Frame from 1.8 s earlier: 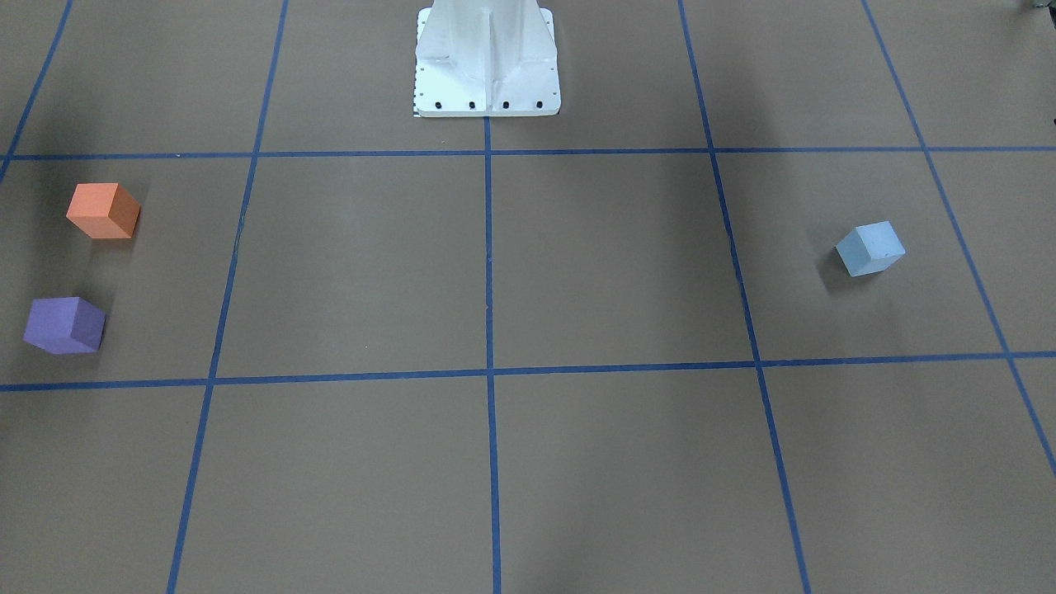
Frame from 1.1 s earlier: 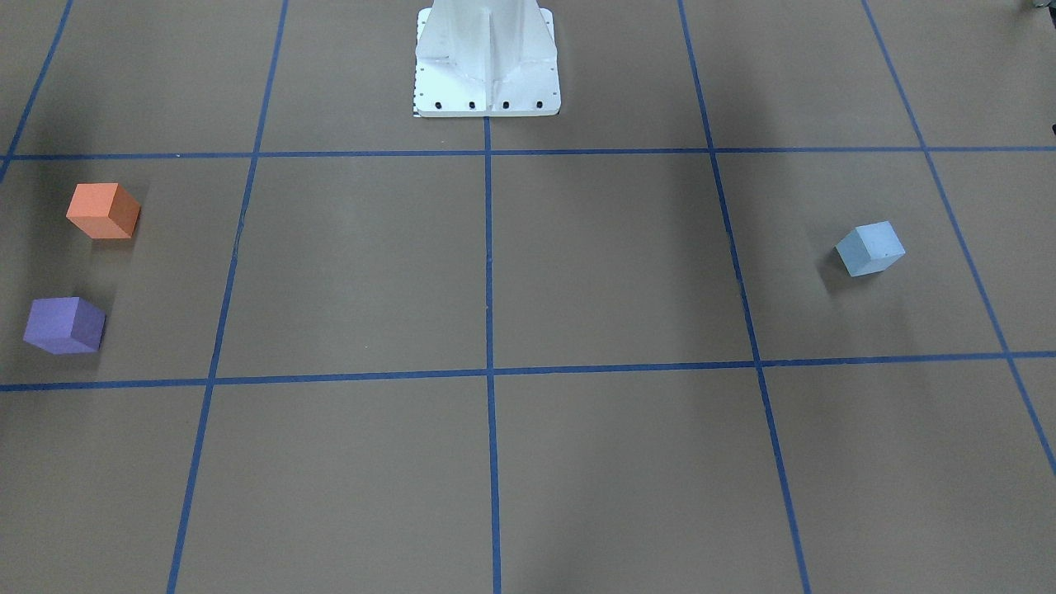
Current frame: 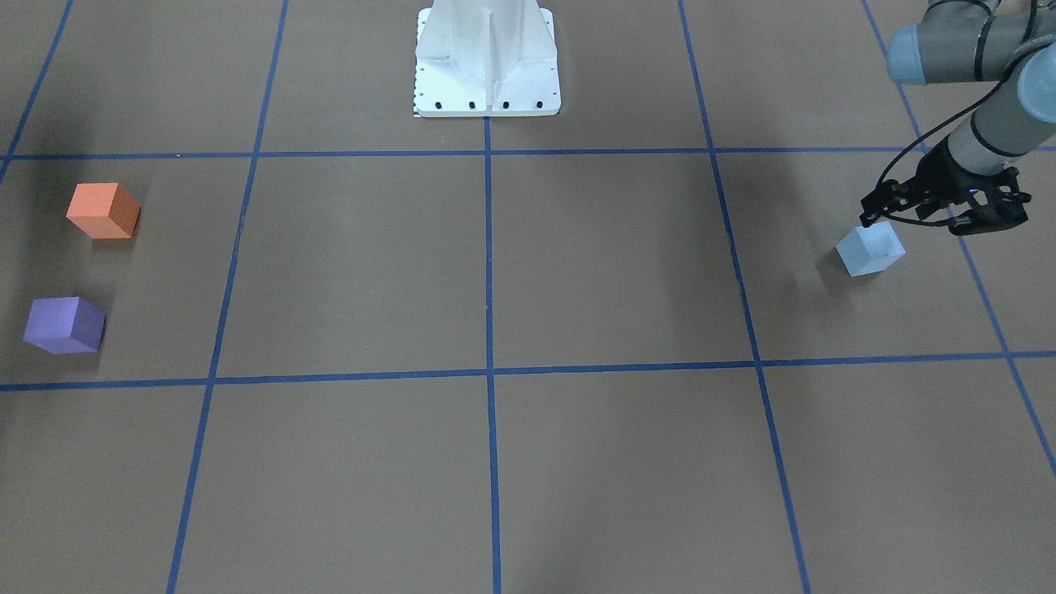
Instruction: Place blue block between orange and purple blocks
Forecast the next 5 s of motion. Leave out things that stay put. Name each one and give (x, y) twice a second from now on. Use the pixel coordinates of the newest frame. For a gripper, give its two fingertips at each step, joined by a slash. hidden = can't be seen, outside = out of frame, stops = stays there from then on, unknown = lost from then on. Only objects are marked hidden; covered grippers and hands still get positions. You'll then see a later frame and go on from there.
light blue block: (870, 249) (870, 249) (849, 248) (780, 246) (712, 243) (531, 261) (430, 269) (402, 266) (384, 264) stops
robot's left gripper: (918, 216)/(866, 222) (909, 236)/(858, 245) (897, 243)/(847, 251) (872, 243)/(839, 247) (763, 239)/(731, 242) (549, 244)/(511, 246) (406, 261)/(367, 260) (401, 255)/(365, 253) (409, 250)/(350, 247) (485, 251)/(419, 250) (596, 254)/(531, 255)
robot's right gripper: outside outside outside outside outside (26, 248)/outside (47, 249)/outside (58, 250)/outside (92, 256)/(30, 274) (238, 268)/(177, 278) (353, 260)/(294, 266)

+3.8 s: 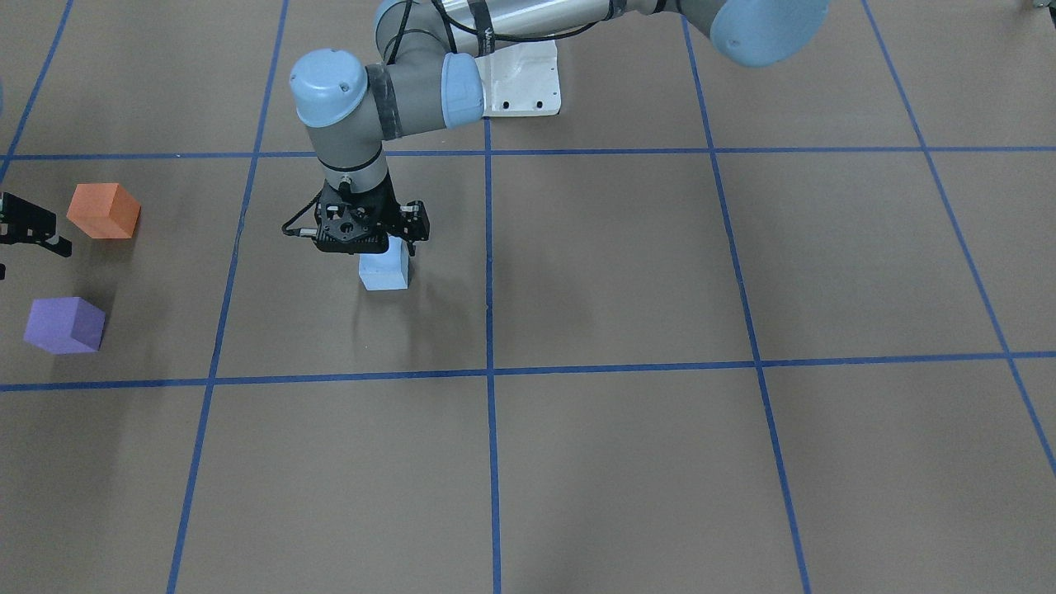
light blue block: (384, 264) (384, 264) (384, 264) (384, 264) (383, 264) (382, 265) (375, 265) (244, 262) (113, 258) (63, 256) (36, 254)
robot's left gripper: (408, 253)/(357, 251) (443, 248)/(379, 246) (572, 254)/(507, 254) (610, 258)/(546, 259) (615, 259)/(552, 261) (618, 261)/(556, 263) (623, 265)/(562, 266) (624, 265)/(563, 266) (628, 265)/(566, 266) stops
robot's right gripper: (69, 252)/(6, 273) (180, 264)/(119, 277) (323, 264)/(264, 271) (388, 252)/(331, 257) (402, 249)/(346, 252) (408, 257)/(353, 260) (408, 265)/(361, 268) (347, 259)/(309, 260) (162, 260)/(120, 261) (66, 246)/(21, 247) (48, 248)/(4, 248)

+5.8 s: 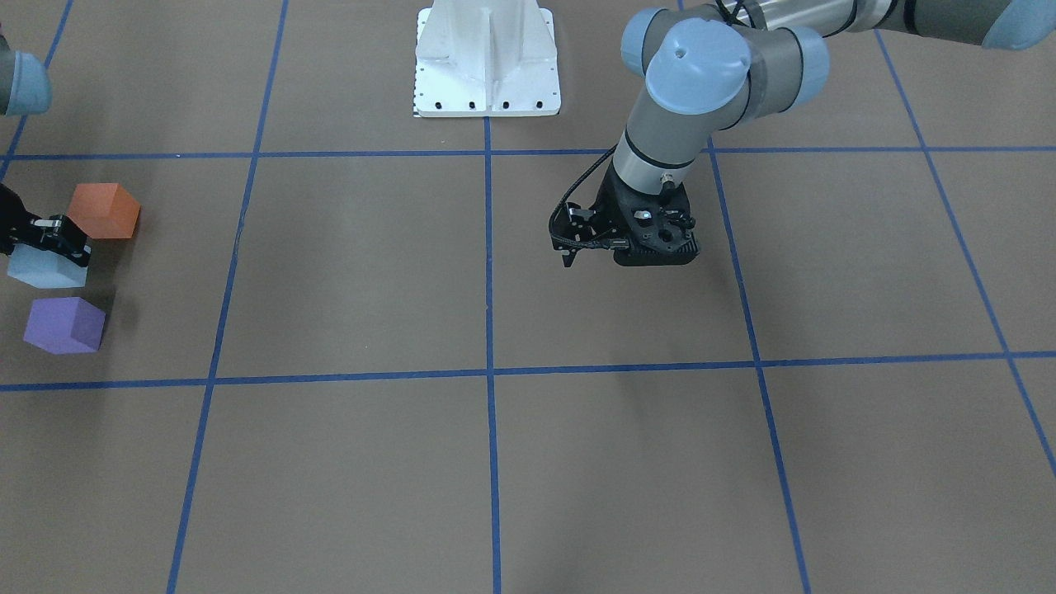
light blue block: (48, 262) (66, 266) (75, 267) stops
robot's left gripper: (630, 261)/(569, 262) (630, 261)/(569, 262) (630, 260)/(568, 262) (630, 261)/(569, 262) (631, 261)/(569, 263) (689, 269)/(627, 270) (880, 259)/(814, 251) outside/(1013, 244) outside/(1037, 221) outside outside
robot's right gripper: (83, 260)/(42, 261) (103, 267)/(65, 266) (107, 267)/(69, 267) (110, 267)/(72, 267) (113, 267)/(65, 267) (84, 251)/(25, 252) outside outside outside outside outside

